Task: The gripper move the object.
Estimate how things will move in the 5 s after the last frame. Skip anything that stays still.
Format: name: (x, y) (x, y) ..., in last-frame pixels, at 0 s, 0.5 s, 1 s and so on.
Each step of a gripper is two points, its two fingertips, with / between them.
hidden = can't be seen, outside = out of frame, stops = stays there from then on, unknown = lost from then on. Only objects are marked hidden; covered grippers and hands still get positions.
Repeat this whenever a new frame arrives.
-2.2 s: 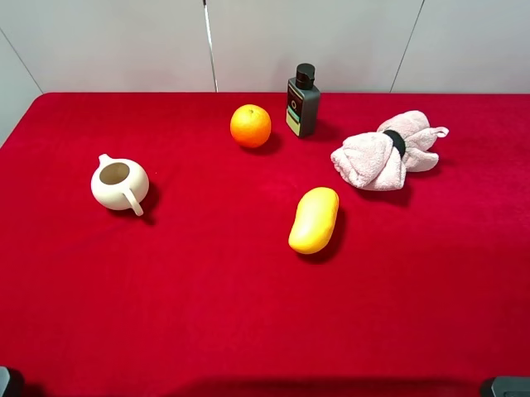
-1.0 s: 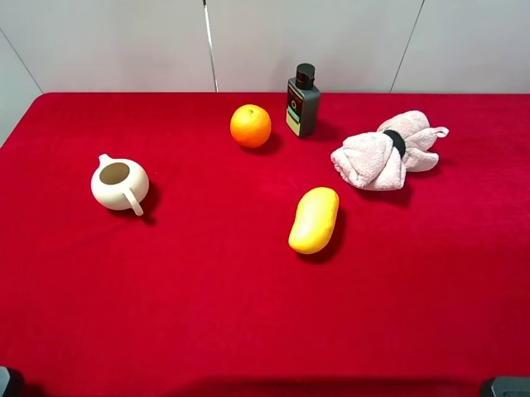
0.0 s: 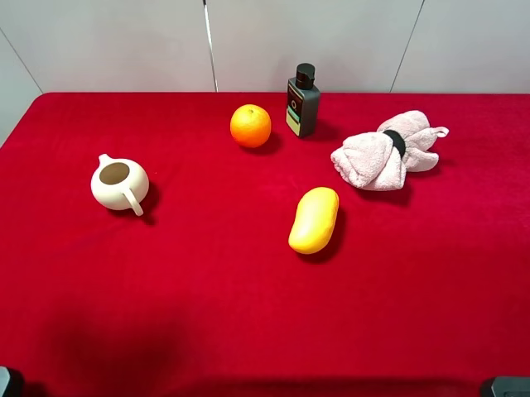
cream ceramic teapot: (120, 184) (120, 184) (120, 184) (120, 184) (120, 184) (117, 184) (116, 185) (117, 185) (115, 185) (110, 177) (117, 153)
black robot gripper: outside (40, 177)/(17, 165) (89, 175)/(58, 163) (133, 176)/(98, 161) (161, 185)/(122, 170) (165, 194)/(124, 179) (159, 198)/(126, 185) (147, 195)/(135, 189) (145, 194)/(134, 189) (143, 187)/(130, 181) (151, 164)/(138, 157)

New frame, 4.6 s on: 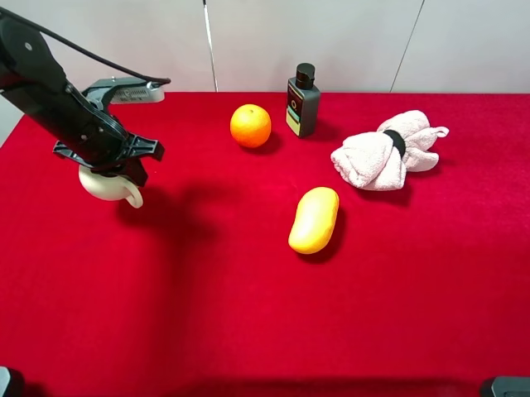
cream ceramic teapot: (108, 175) (119, 148) (143, 116) (198, 97) (277, 107) (348, 131) (397, 156) (420, 177) (430, 196) (427, 210) (424, 219)
black robot gripper: (142, 184)/(129, 179) (154, 159)/(141, 152) (180, 130)/(166, 122) (235, 115)/(221, 106) (310, 127)/(297, 118) (378, 153)/(364, 143) (425, 180)/(412, 170) (447, 201)/(434, 190) (455, 220)/(443, 208) (452, 231)/(440, 220) (451, 239)/(435, 224)

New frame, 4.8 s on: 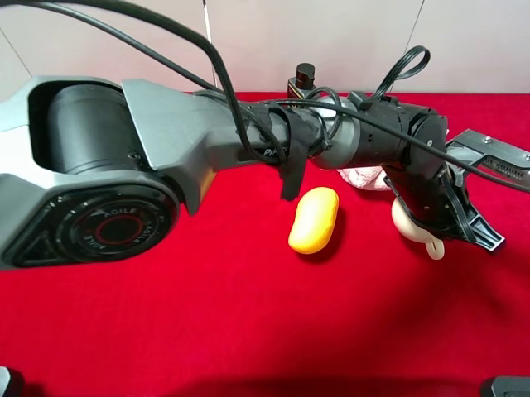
cream ceramic teapot: (423, 218) (426, 222) (429, 227) (433, 228) (438, 229) stops
black robot gripper: (448, 237)/(436, 226) (456, 242)/(433, 221) (464, 246)/(431, 217) (461, 232)/(432, 201) (459, 218)/(434, 186) (467, 185)/(445, 153) (466, 153)/(446, 118) (432, 133)/(419, 103) (396, 113)/(390, 93) (341, 134)/(335, 117) (249, 158)/(231, 143)

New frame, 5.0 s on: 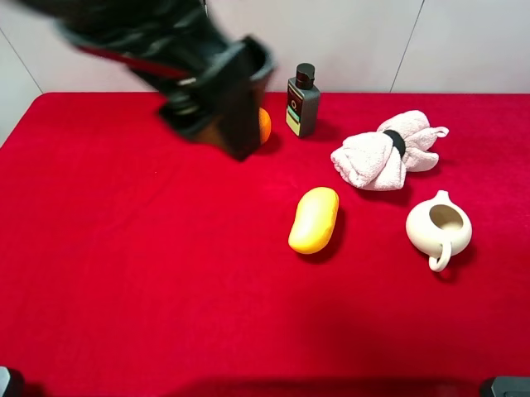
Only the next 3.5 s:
black robot gripper: (242, 160)/(222, 146) (120, 213)/(104, 200) (18, 258)/(4, 246) outside outside outside outside outside

